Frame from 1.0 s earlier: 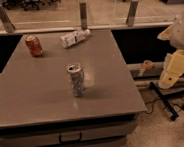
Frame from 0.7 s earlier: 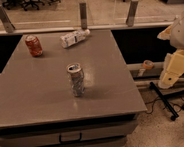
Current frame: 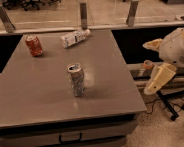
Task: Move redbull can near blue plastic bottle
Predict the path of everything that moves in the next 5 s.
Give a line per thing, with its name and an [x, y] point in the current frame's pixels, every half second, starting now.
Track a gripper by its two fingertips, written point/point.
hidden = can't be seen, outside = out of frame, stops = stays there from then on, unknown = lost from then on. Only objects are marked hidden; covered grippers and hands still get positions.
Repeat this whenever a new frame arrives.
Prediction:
silver Red Bull can: [76, 80] [76, 80] [76, 80] [76, 80] [76, 80] [76, 80] [76, 79] [77, 74] [82, 59] [80, 46] [76, 38]
robot gripper: [144, 45]/[147, 92] [132, 49]/[132, 93] [131, 48]/[129, 92] [119, 52]/[114, 94] [100, 56]/[91, 96] [88, 56]/[78, 96] [77, 60]/[69, 90] [73, 60]/[67, 78] [78, 49]/[72, 61] [77, 37]/[71, 47] [73, 30]/[68, 38]

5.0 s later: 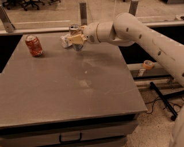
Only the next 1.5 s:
robot gripper: [73, 30]/[68, 38] [73, 31]/[67, 41] [73, 32]/[67, 44] [73, 32]/[66, 46]

